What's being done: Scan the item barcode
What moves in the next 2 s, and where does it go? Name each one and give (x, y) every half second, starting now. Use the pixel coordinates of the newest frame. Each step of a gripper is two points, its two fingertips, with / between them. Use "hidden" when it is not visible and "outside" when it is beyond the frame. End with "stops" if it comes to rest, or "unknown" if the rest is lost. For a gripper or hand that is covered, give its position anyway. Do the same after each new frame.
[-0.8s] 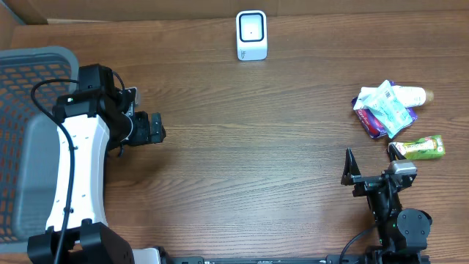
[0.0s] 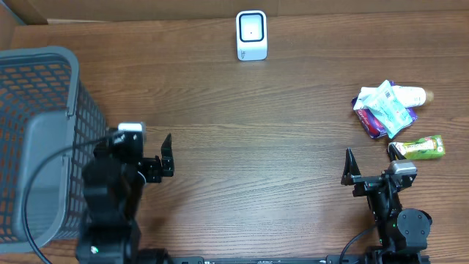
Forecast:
robot's left gripper: (122, 135)/(166, 137) (127, 141)/(169, 143) (134, 153)/(174, 155) stops

